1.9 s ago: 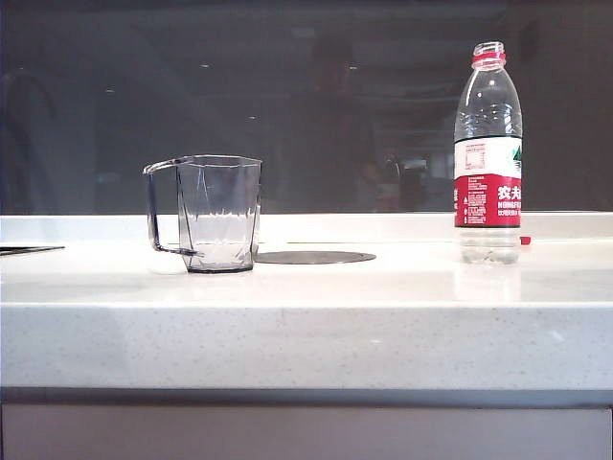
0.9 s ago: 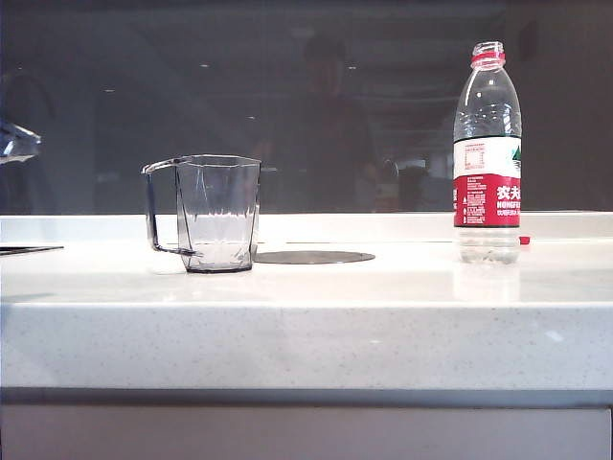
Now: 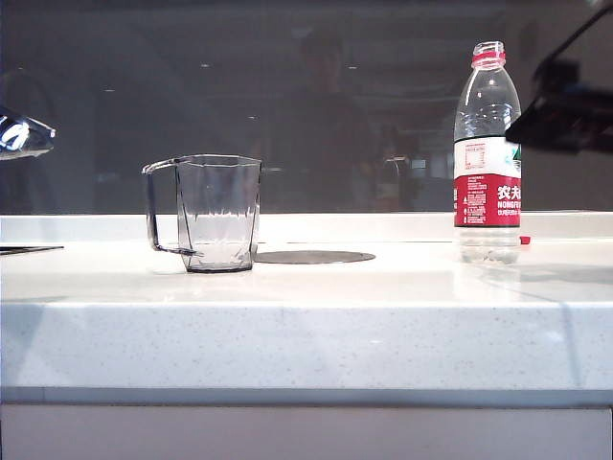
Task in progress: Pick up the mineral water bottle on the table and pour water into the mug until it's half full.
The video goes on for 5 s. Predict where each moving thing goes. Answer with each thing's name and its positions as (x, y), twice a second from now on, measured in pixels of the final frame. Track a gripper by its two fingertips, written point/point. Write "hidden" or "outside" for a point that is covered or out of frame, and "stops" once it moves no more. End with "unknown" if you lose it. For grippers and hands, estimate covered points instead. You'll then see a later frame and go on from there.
clear water bottle with red label: (488, 154) (488, 154) (489, 154) (490, 154) (485, 143) (458, 98) (377, 101) (347, 124) (347, 134) (352, 139) (358, 134)
robot's left gripper: (29, 134)/(29, 134) (29, 134)/(29, 134) (29, 134)/(29, 134) (29, 134)/(29, 134) (29, 134)/(29, 134) (25, 136)/(25, 136) outside stops
robot's right gripper: (511, 135)/(587, 140) (463, 199)/(531, 200) (449, 186)/(514, 188) (458, 185)/(502, 187) (459, 179)/(503, 179) (430, 133)/(472, 121) (363, 146)/(397, 121) (343, 175)/(364, 141) (354, 180)/(365, 138) (370, 181)/(372, 136) (377, 169)/(373, 122)

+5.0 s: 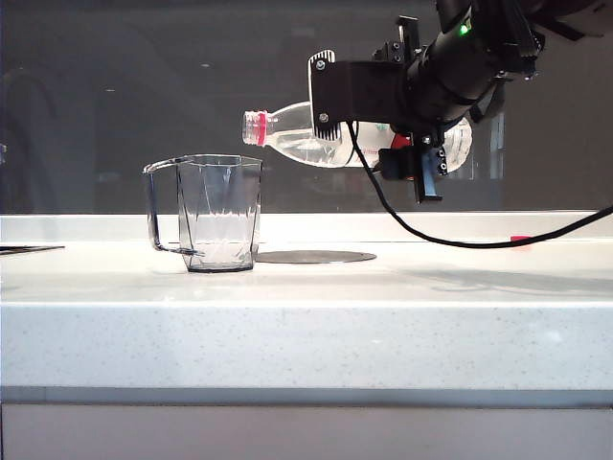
clear water bottle with red label: (358, 134) (361, 122) (363, 114) (365, 116) (365, 115) (365, 115) (364, 116) (362, 115) (350, 129) (353, 124) (401, 129)
robot's right gripper: (377, 169)/(373, 122) (381, 152)/(376, 105) (383, 145)/(378, 98) (385, 145)/(379, 98) (385, 145)/(379, 98) (385, 144)/(379, 98) (383, 144)/(377, 97) (383, 144)/(376, 97) (374, 168)/(373, 122) (354, 164)/(377, 133) (352, 153)/(392, 148)

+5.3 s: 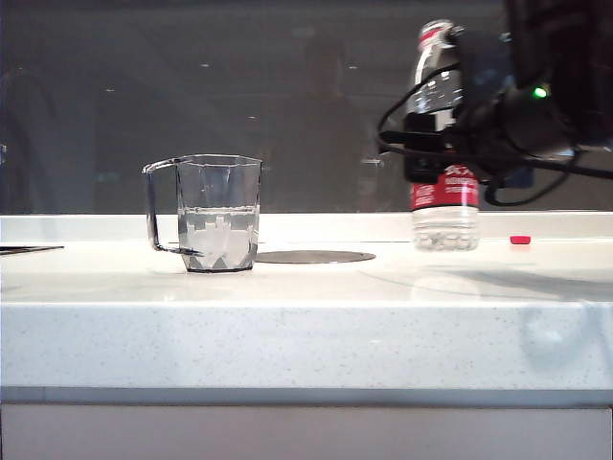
clear water bottle with red label: (442, 137) (457, 142) (460, 148) stops
robot's right gripper: (411, 169)/(455, 171) (431, 181)/(476, 184) (416, 187)/(488, 193) (439, 166)/(518, 173) (431, 144)/(511, 161) (455, 48)/(455, 48) (505, 14)/(506, 15) (531, 13)/(531, 13) (535, 32)/(535, 32) (608, 10)/(609, 10) outside

